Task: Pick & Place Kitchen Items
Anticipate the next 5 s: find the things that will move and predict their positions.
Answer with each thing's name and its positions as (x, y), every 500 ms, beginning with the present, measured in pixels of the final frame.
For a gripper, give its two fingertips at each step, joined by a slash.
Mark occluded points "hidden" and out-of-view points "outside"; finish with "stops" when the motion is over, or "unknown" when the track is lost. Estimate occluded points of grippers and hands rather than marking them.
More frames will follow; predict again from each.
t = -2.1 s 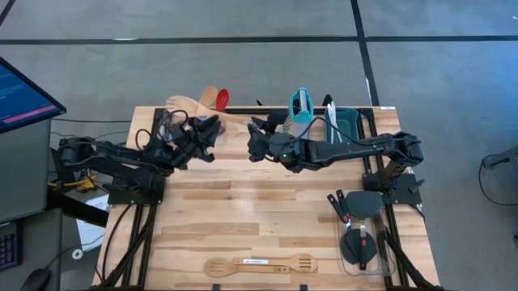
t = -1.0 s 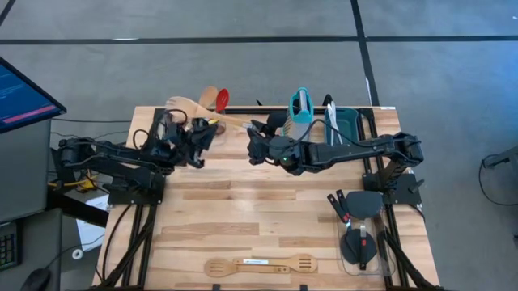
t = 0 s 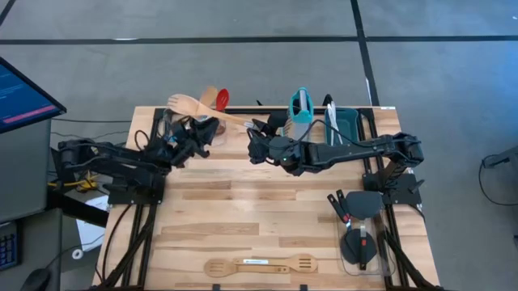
wooden slotted fork: (210, 112) (210, 111) (209, 109) (209, 111) (210, 112) (208, 111) (203, 107) (197, 103) (199, 109) (202, 116) (207, 121)
robot's left gripper: (218, 117)/(219, 121) (219, 115)/(220, 123) (218, 108)/(219, 115) (218, 111)/(218, 111) (219, 112)/(219, 112) (223, 111)/(223, 111) (223, 108)/(223, 108) (202, 103)/(202, 103) (200, 111)/(200, 111) (206, 117)/(206, 117) (210, 122)/(211, 123)
robot's right gripper: (250, 127)/(252, 122) (250, 126)/(252, 121) (250, 125)/(253, 120) (251, 125)/(253, 120) (253, 126)/(257, 117) (280, 131)/(285, 120) (285, 134)/(285, 134) (290, 144)/(291, 143) (287, 147)/(287, 146) stops

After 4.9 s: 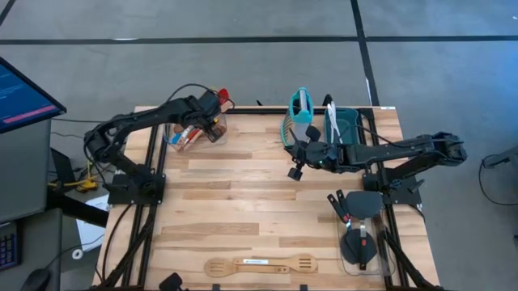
robot's left gripper: (211, 123)/(211, 123) (203, 113)/(207, 118) (186, 82)/(191, 86) (191, 91)/(195, 94) (220, 126)/(220, 126) (224, 159)/(224, 159) (223, 199)/(223, 199) (224, 243)/(224, 243) (218, 289)/(218, 289) (229, 279)/(229, 279) (231, 267)/(231, 267)
robot's right gripper: (284, 148)/(284, 147) (285, 149)/(286, 148) (286, 149)/(286, 149) (285, 151)/(285, 151) (282, 165)/(282, 165) (286, 178)/(286, 177) (286, 212)/(286, 212) (280, 219)/(280, 219) (283, 229)/(283, 229) (286, 236)/(286, 236) (286, 236)/(286, 236)

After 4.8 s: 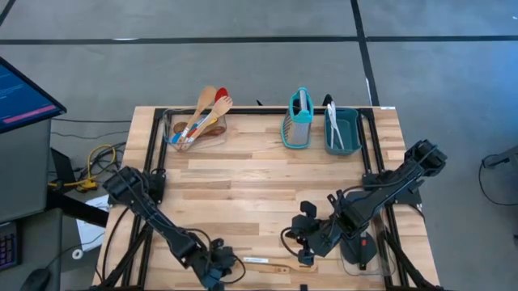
plain wooden slotted spoon: (244, 266) (250, 252) (258, 231) (261, 225) (261, 225) (262, 225) (262, 225) (263, 225) (263, 225) (263, 225) (266, 220)
wooden slotted spoon with white label: (278, 261) (281, 250) (287, 238) (288, 236) (288, 236) (288, 236) (290, 233) (293, 219) (296, 206) (297, 195) (297, 195)
robot's left gripper: (231, 274)/(231, 274) (237, 248)/(237, 248) (252, 223)/(252, 223) (255, 245)/(255, 245) (266, 249)/(266, 249) (269, 242)/(269, 242) (269, 242)/(269, 242) (269, 241)/(269, 241) (269, 241)/(269, 241) (268, 240)/(268, 240) (269, 232)/(269, 232)
robot's right gripper: (286, 236)/(286, 236) (286, 235)/(286, 235) (286, 235)/(286, 235) (285, 233)/(285, 233) (283, 230)/(283, 230) (299, 257)/(299, 257) (306, 267)/(306, 267) (296, 238)/(296, 238) (294, 211)/(294, 211) (289, 199)/(289, 199) (289, 207)/(289, 207)

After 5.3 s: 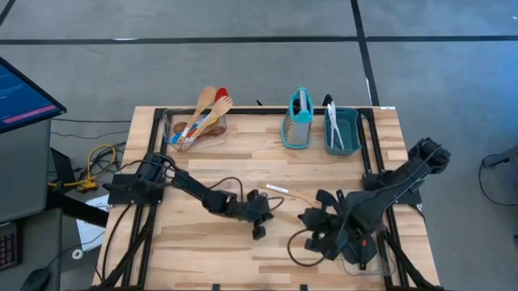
robot's left gripper: (273, 215)/(273, 216) (272, 218)/(272, 219) (249, 206)/(249, 206) (238, 201)/(238, 201) (231, 197)/(231, 198) (230, 197)/(230, 197) (231, 197)/(231, 197) (231, 197)/(231, 197) (232, 197)/(232, 197) (232, 196)/(232, 196) (229, 199)/(229, 199)
robot's right gripper: (298, 215)/(298, 215) (301, 221)/(301, 221) (298, 217)/(298, 217) (299, 222)/(299, 222) (294, 214)/(294, 214) (292, 211)/(292, 211) (290, 213)/(290, 213) (289, 213)/(289, 213) (289, 213)/(289, 213) (288, 210)/(288, 210) (287, 207)/(287, 207)

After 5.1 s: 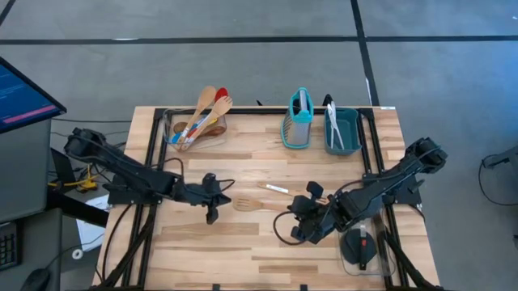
robot's right gripper: (287, 207)/(287, 207) (287, 207)/(287, 207) (287, 207)/(287, 207) (287, 207)/(287, 207) (287, 205)/(287, 205) (287, 204)/(287, 204) (289, 216)/(289, 215) (297, 204)/(299, 193) (299, 205)/(301, 195) (297, 208)/(299, 198) (297, 208)/(298, 201)

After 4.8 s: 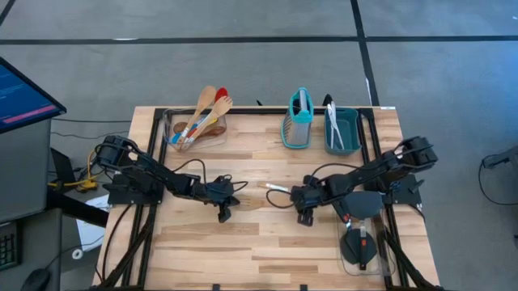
plain wooden slotted spoon: (270, 203) (271, 201) (270, 200) (265, 203) (263, 188) (264, 169) (265, 159) (267, 157) (267, 154) (269, 151) (270, 146)
robot's left gripper: (238, 203)/(238, 203) (238, 202)/(238, 202) (243, 198)/(243, 198) (228, 193)/(228, 193) (228, 186)/(228, 186) (216, 189)/(216, 189) (216, 183)/(216, 184) (216, 175)/(216, 175) (220, 160)/(220, 161) (240, 153)/(241, 158) (257, 147)/(259, 157)
robot's right gripper: (296, 209)/(298, 200) (296, 207)/(297, 203) (296, 206)/(297, 202) (292, 212)/(293, 208) (285, 196)/(286, 192) (289, 179)/(291, 175) (290, 175)/(293, 171) (287, 173)/(289, 169) (284, 170)/(287, 166) (291, 161)/(294, 158) (292, 161)/(295, 157)

